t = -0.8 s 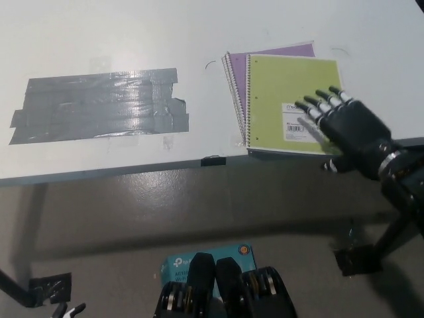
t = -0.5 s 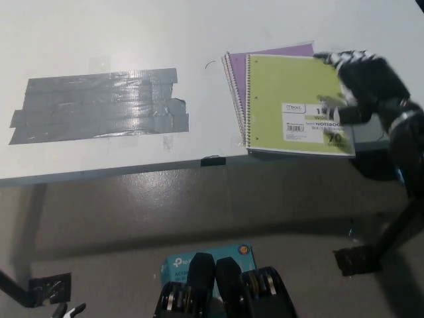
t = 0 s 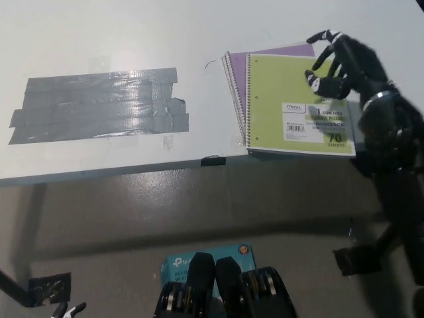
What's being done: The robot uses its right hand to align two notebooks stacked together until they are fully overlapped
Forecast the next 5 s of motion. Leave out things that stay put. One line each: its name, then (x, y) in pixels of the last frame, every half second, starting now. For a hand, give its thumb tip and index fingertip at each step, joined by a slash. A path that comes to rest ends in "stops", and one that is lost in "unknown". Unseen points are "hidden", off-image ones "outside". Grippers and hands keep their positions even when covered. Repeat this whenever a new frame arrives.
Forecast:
green spiral notebook: (296, 104) (299, 103) (295, 102) (297, 99) (298, 99) (301, 99) (310, 99) (308, 98) (299, 96) (291, 93) (280, 92)
left hand: (85, 303)/(64, 303) (89, 303)/(69, 302) (97, 299)/(78, 298) (100, 297)/(82, 298) (100, 297)/(82, 297) (101, 295)/(83, 296) (100, 295)/(83, 297) (100, 295)/(84, 297) (102, 293)/(85, 295) stops
right hand: (307, 72)/(307, 41) (258, 137)/(282, 83) (258, 136)/(282, 88) (262, 134)/(295, 93) (264, 134)/(292, 101) (269, 134)/(280, 108) (287, 136)/(289, 113) (287, 136)/(288, 113) (279, 135)/(278, 113) (272, 133)/(269, 111) (260, 133)/(258, 111)

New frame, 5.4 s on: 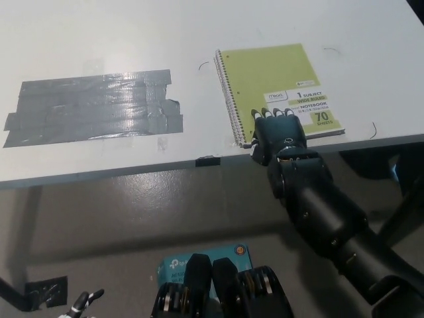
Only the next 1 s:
right hand: (256, 134)/(253, 111) (256, 133)/(255, 109) (268, 100)/(271, 42)

